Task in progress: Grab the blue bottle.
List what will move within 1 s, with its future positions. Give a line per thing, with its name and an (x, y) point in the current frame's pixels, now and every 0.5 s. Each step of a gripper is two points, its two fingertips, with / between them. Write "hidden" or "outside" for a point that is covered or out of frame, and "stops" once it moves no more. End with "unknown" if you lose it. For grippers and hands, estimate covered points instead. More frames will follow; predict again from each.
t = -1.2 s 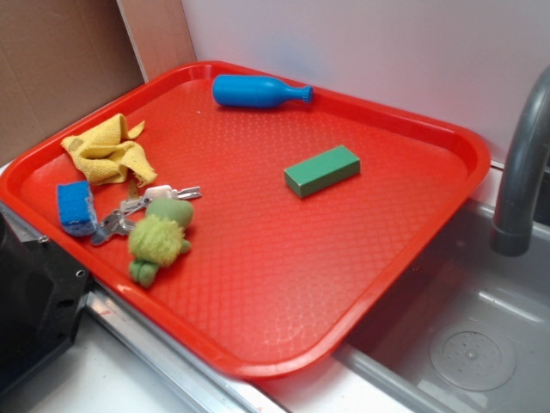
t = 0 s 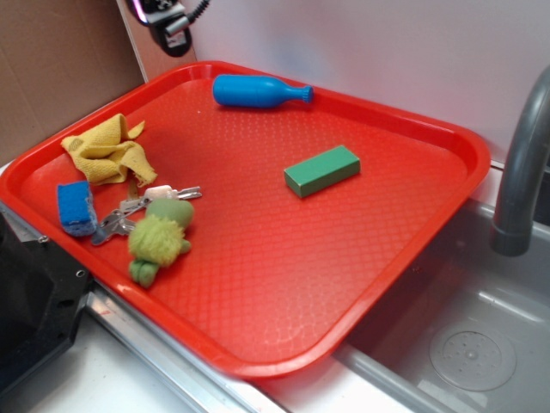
black robot gripper: (179, 53)/(162, 39) (223, 79)/(206, 59) (244, 109)/(230, 81)

